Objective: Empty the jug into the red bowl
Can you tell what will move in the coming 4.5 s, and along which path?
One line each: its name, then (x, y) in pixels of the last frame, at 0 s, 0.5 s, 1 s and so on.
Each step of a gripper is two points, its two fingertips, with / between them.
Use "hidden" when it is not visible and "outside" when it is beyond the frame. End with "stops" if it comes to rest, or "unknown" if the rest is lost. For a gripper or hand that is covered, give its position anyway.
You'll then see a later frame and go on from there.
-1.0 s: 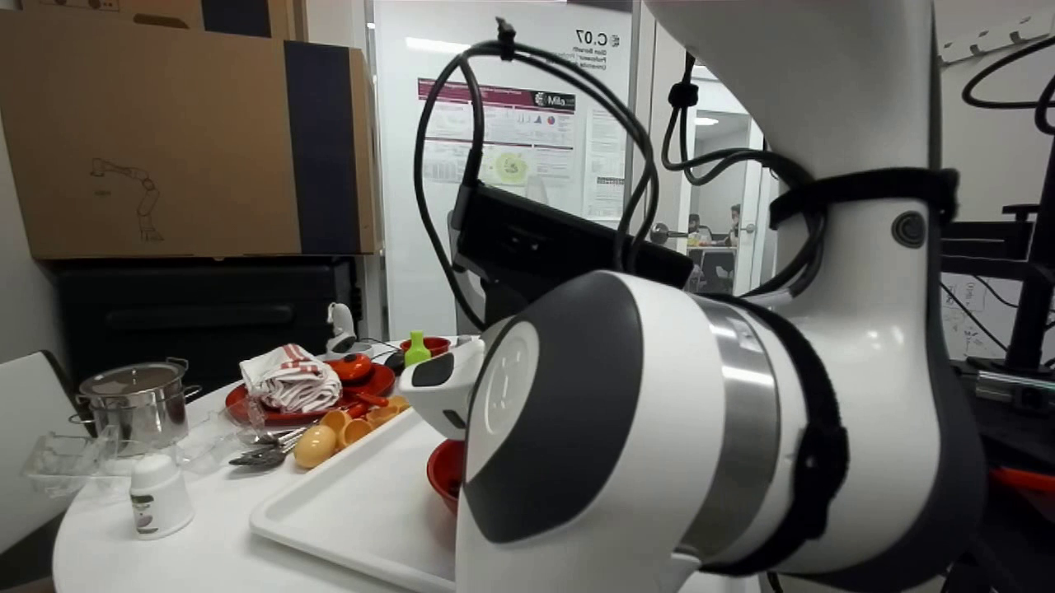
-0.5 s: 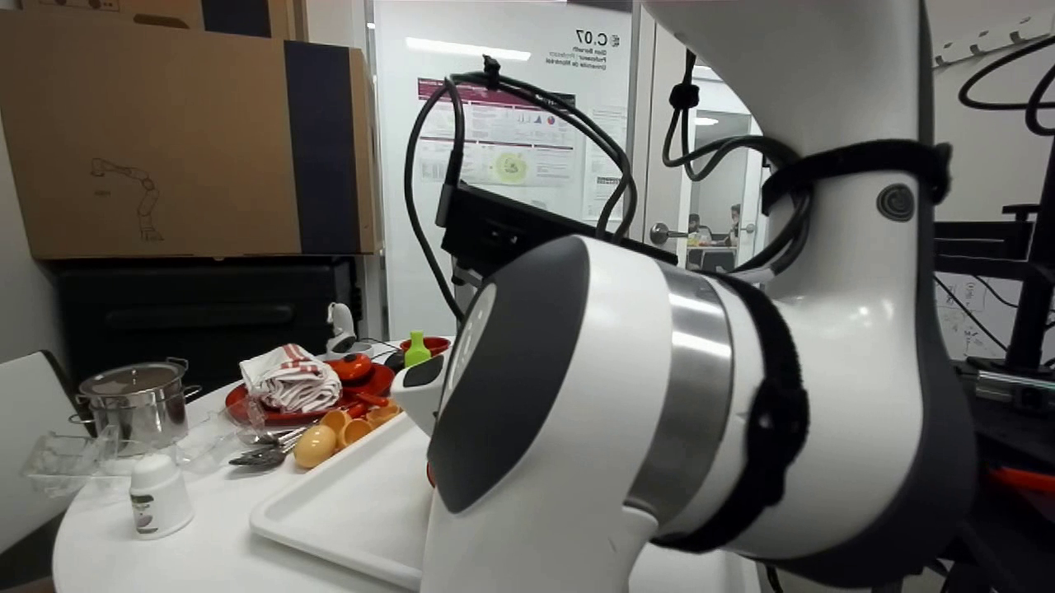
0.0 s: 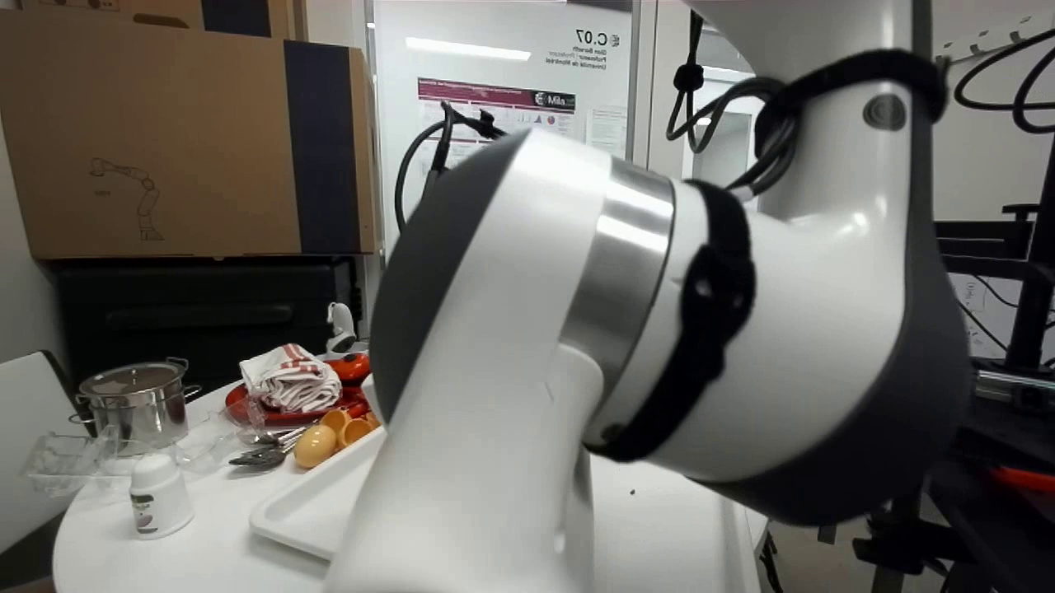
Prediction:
clear plastic measuring jug: hidden hidden (493, 339) (493, 341) (493, 343) (503, 362) (513, 381) (521, 394) (527, 403) (529, 409)
gripper: (509, 276)/(532, 285) (508, 311)/(529, 322) (506, 300)/(525, 312) (511, 303)/(526, 315) (521, 311)/(528, 323) (554, 336)/(557, 347) (557, 369)/(556, 378) (556, 383)/(555, 391) (567, 373)/(566, 387) (573, 362)/(571, 389)

